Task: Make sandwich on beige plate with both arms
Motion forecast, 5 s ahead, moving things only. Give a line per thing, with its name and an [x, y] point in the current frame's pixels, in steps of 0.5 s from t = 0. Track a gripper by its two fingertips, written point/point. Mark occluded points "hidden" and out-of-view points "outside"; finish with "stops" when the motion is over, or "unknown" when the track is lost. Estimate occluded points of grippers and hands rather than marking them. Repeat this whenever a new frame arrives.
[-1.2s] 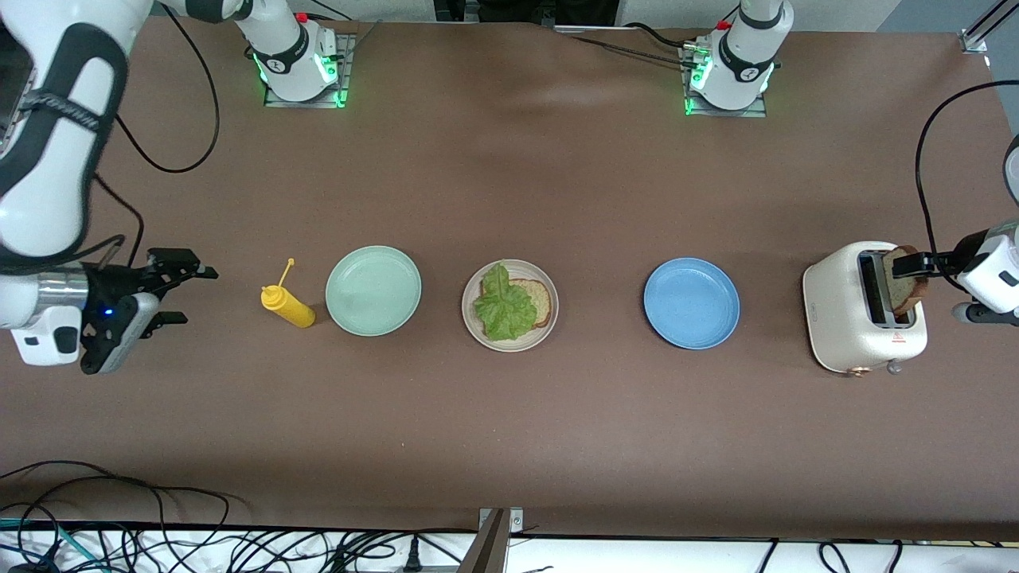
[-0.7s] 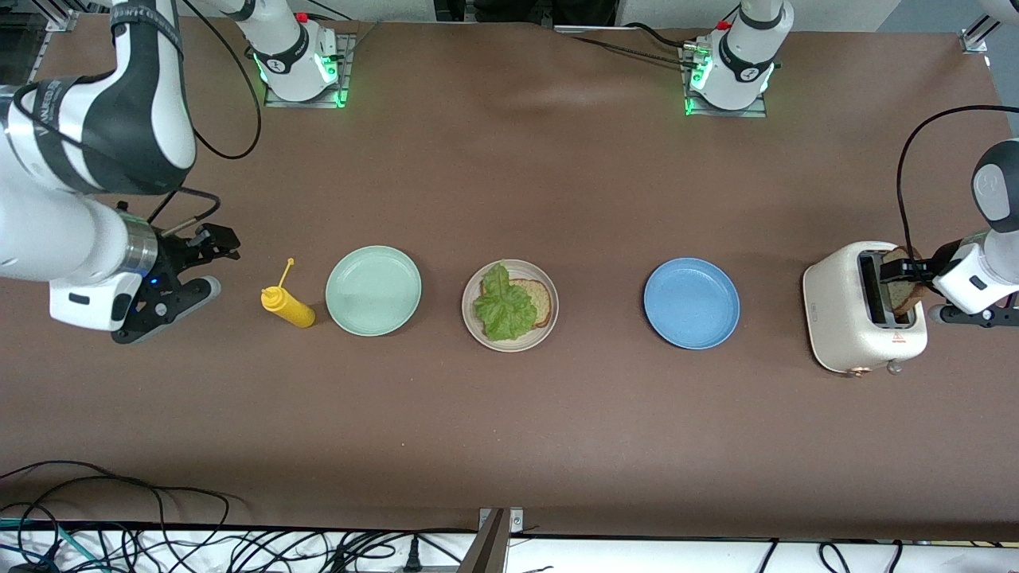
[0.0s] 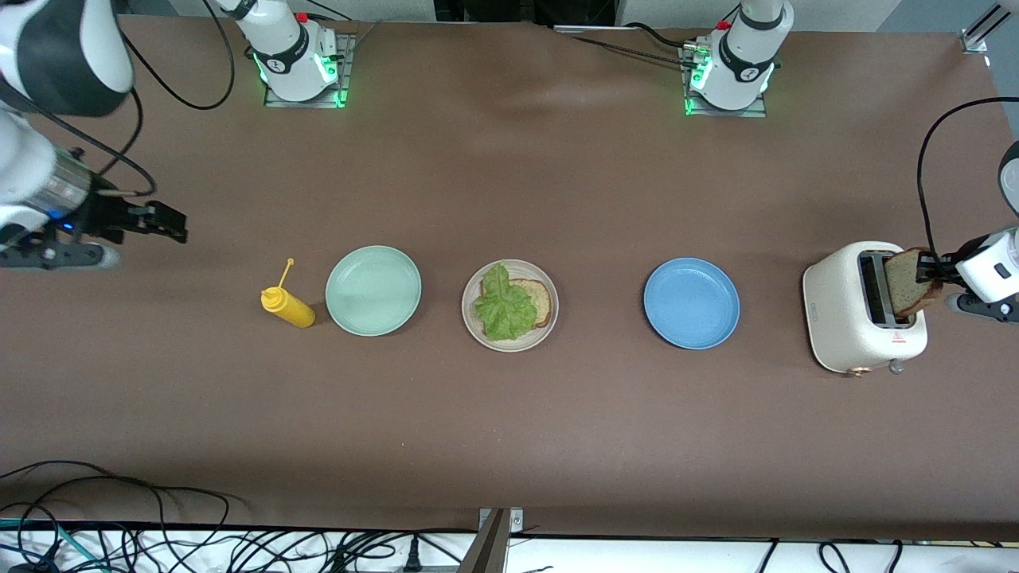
toasted bread slice: [911, 282] [935, 299] [813, 285] [683, 283] [582, 294] [528, 305] [506, 307] [499, 310] [508, 314] stops
robot's left gripper: [919, 277]/[927, 279] [945, 287]/[951, 288] [839, 277]/[844, 279] [694, 273]/[696, 275] [589, 290]/[591, 291] [534, 301]/[537, 301] [517, 299]/[520, 299] [512, 301]/[518, 301] [513, 302]/[539, 307] [536, 316]/[566, 322] [615, 301]/[652, 312]
robot's right gripper: [127, 240]/[185, 239] [99, 209]/[157, 211] [83, 212]/[141, 216] [87, 216]/[146, 220] [85, 223]/[144, 226] stops

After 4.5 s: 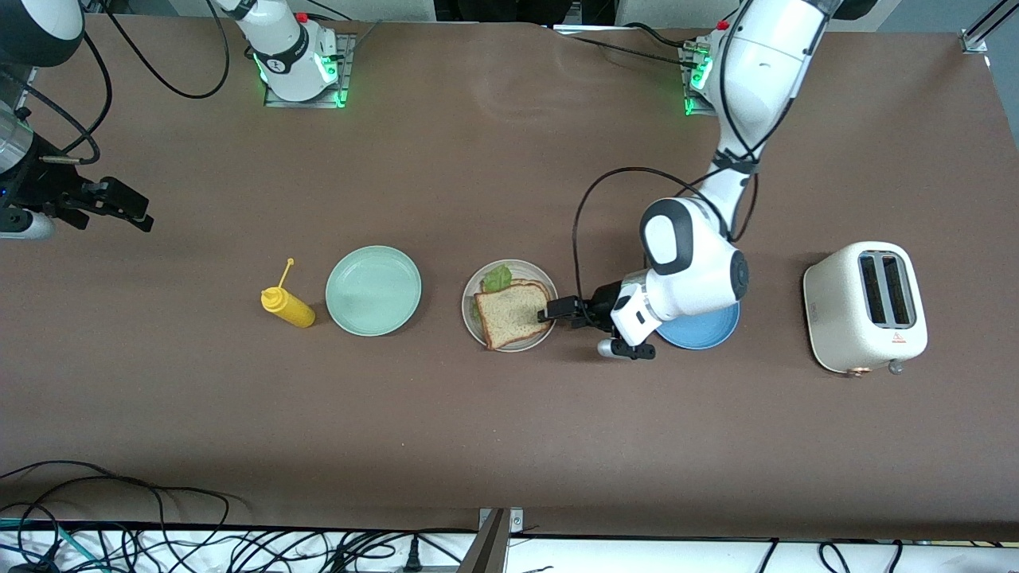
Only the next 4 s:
robot's left gripper: [537, 316]/[568, 322] [618, 301]/[655, 312] [706, 290]/[748, 301] [785, 274]/[837, 285] [836, 236]/[896, 245] [865, 215]/[931, 223] [859, 216]/[923, 223] [858, 211]/[922, 217] [870, 204]/[937, 211]

